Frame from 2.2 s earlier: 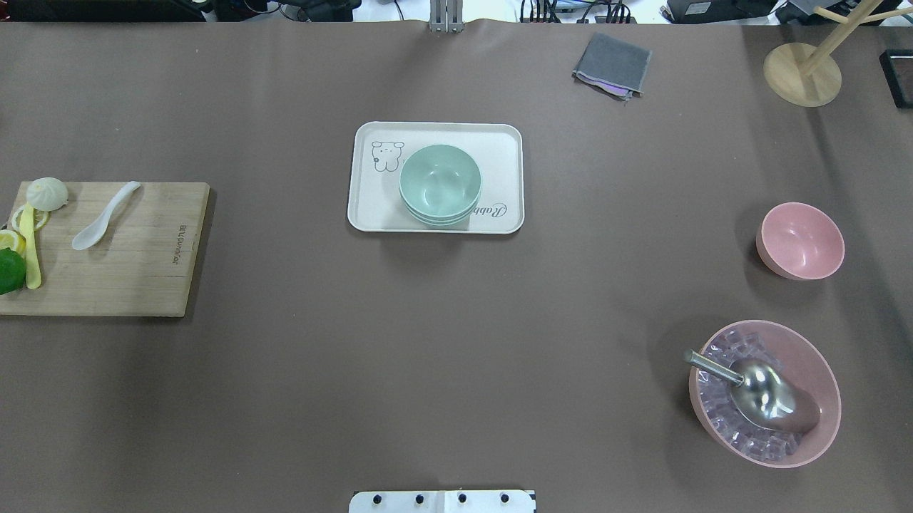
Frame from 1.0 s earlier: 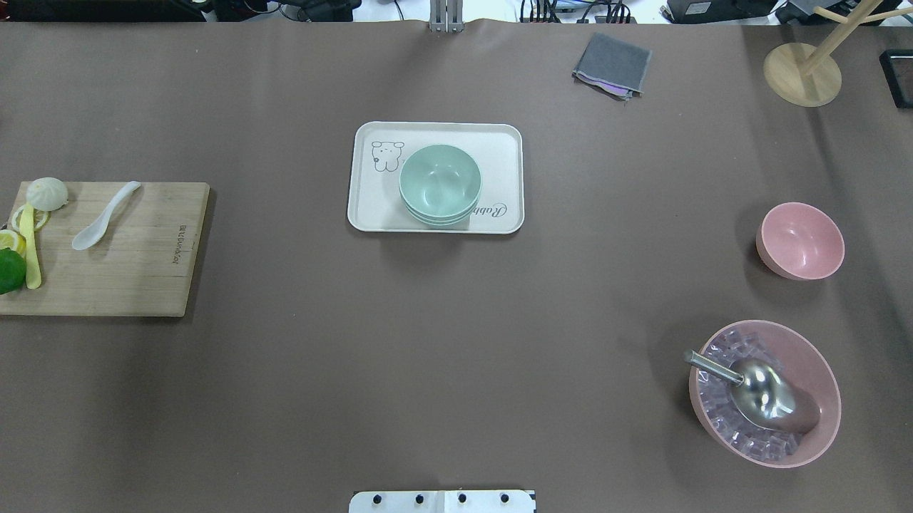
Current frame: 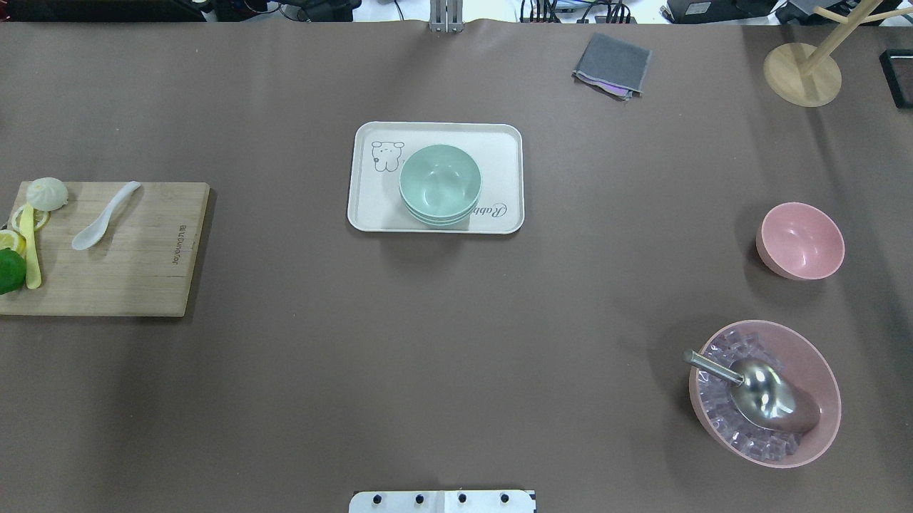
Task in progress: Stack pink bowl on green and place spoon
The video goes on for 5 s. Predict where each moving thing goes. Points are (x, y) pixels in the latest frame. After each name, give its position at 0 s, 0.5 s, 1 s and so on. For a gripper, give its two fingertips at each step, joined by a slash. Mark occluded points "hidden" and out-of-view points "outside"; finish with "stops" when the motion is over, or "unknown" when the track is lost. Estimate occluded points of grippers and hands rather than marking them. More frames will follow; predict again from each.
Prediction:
small pink bowl: (800, 241) (800, 241) (800, 241) (800, 241) (800, 241) (783, 231) (714, 195) (624, 157) (486, 151) (464, 159) (448, 163)
robot's left gripper: outside outside outside outside outside outside outside/(15, 204) (21, 196)/(62, 211) (63, 201)/(96, 216) (78, 204)/(107, 217) (90, 206)/(117, 218)
robot's right gripper: outside outside (871, 209)/outside (815, 227)/(857, 218) (808, 229)/(837, 224) (812, 226)/(814, 226) (759, 191)/(761, 191) (623, 161)/(625, 162) (525, 167)/(528, 168) (496, 177)/(499, 178) (490, 177)/(493, 178)

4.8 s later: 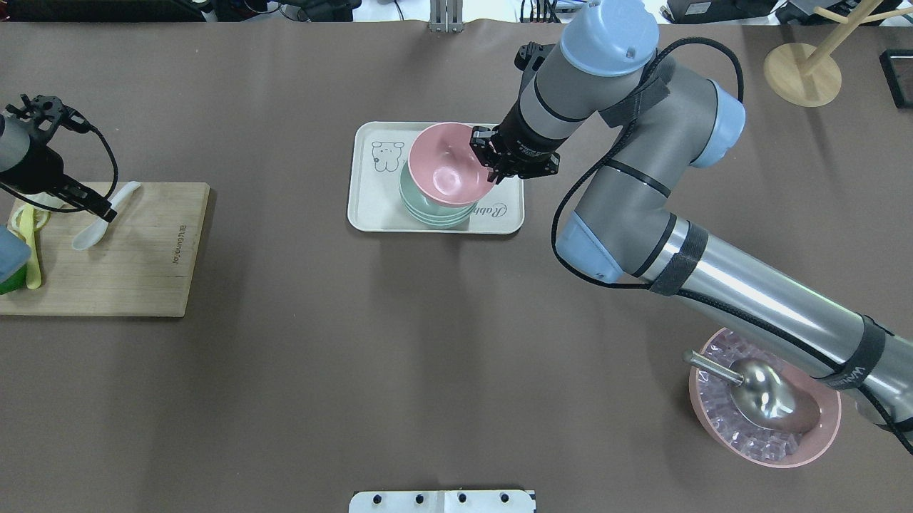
white soup spoon: (103, 218) (103, 218) (103, 218) (104, 220) (114, 216) (218, 200) (336, 183) (417, 168) (428, 169) stops
robot's left gripper: (87, 206)/(114, 218) (95, 206)/(122, 219) (101, 208)/(127, 220) (106, 211)/(129, 221) (128, 208)/(131, 209) (208, 184)/(211, 184) (360, 176)/(363, 176) (413, 149)/(417, 149) (408, 146)/(430, 142) (308, 166)/(357, 161) (116, 183)/(167, 196)
robot's right gripper: (492, 178)/(495, 178) (484, 175)/(487, 176) (477, 177)/(480, 177) (470, 178)/(475, 180) (476, 159)/(514, 171) (589, 127)/(639, 145) (739, 154)/(784, 161) (805, 176)/(848, 174) (807, 176)/(850, 174) (821, 174)/(866, 169) (840, 182)/(886, 174)

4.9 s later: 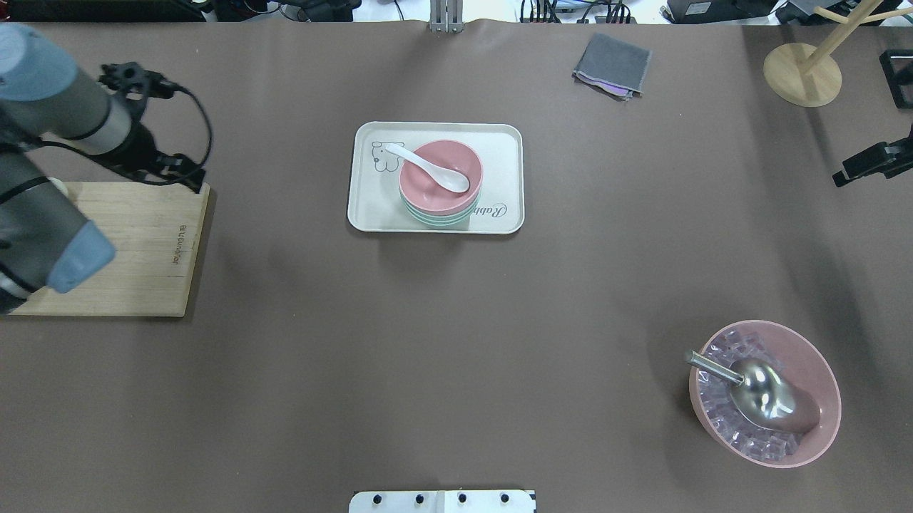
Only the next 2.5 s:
robot's left gripper: (140, 180)/(191, 191) outside/(23, 224) outside outside outside/(2, 227) outside/(2, 225)

